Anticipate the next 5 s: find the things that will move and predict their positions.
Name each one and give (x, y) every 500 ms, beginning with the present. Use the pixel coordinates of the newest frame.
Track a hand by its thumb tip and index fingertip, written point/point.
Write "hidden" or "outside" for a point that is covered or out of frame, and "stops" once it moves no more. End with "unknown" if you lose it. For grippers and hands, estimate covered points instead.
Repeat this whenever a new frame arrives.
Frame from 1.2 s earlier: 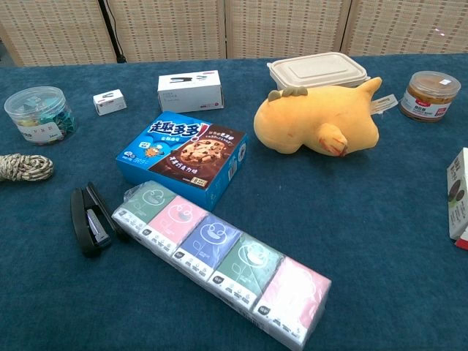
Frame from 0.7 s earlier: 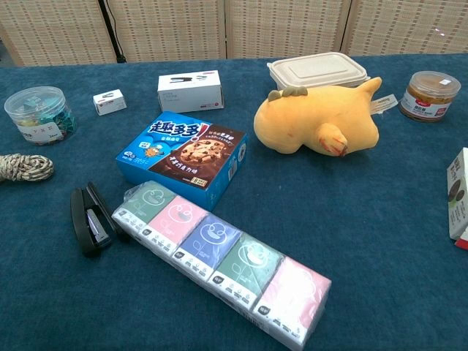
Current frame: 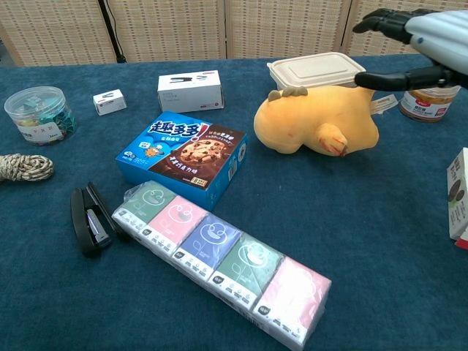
yellow plush dinosaur: (318, 119) (318, 119) (318, 119) (318, 119) (320, 121) (333, 120) (333, 123) (342, 119) (353, 113) (341, 113) (317, 119)
right robot hand: (356, 79)/(354, 30) (302, 98)/(309, 51) (263, 115)/(276, 70) (236, 119)/(254, 67) (246, 128)/(264, 77) (278, 113)/(300, 67) (282, 121)/(301, 76) (303, 115)/(318, 74) (331, 108)/(345, 72) (327, 100)/(339, 66) (295, 96)/(303, 60)

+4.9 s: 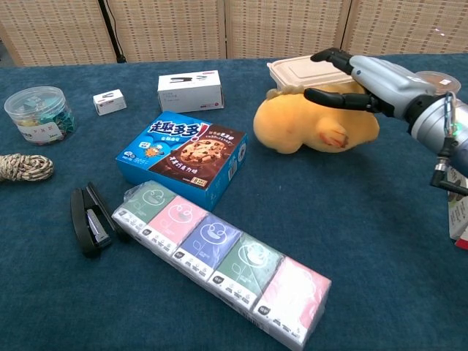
yellow plush dinosaur: (317, 118) (317, 122) (327, 120) (328, 118) (318, 122) (321, 122) (321, 121) (321, 121) (324, 121) (355, 108) (324, 121)
right robot hand: (305, 94)/(312, 59) (254, 107)/(268, 64) (292, 132)/(302, 82) (340, 125)/(351, 81) (318, 123)/(327, 77) (288, 133)/(298, 80) (330, 126)/(342, 77) (329, 125)/(340, 77) (294, 131)/(305, 82) (350, 130)/(369, 83) (363, 129)/(376, 85)

